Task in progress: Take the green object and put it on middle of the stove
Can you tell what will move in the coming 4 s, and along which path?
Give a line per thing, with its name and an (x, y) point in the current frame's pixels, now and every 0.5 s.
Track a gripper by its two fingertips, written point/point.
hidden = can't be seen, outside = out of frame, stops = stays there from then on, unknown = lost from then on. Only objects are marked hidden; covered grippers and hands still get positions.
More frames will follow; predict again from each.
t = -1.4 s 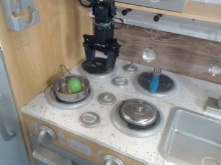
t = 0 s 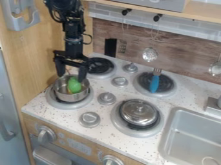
green and yellow toy corn: (74, 86) (73, 86) (73, 81) (88, 77) (115, 78) (124, 84) (123, 91) stops
black robot gripper: (60, 76)/(81, 82) (62, 82)/(80, 87) (63, 80)/(79, 85) (80, 75)/(94, 80) (107, 76)/(120, 81) (117, 81)/(129, 87) (114, 88)/(128, 95) (111, 89)/(128, 98) (111, 82)/(127, 91)

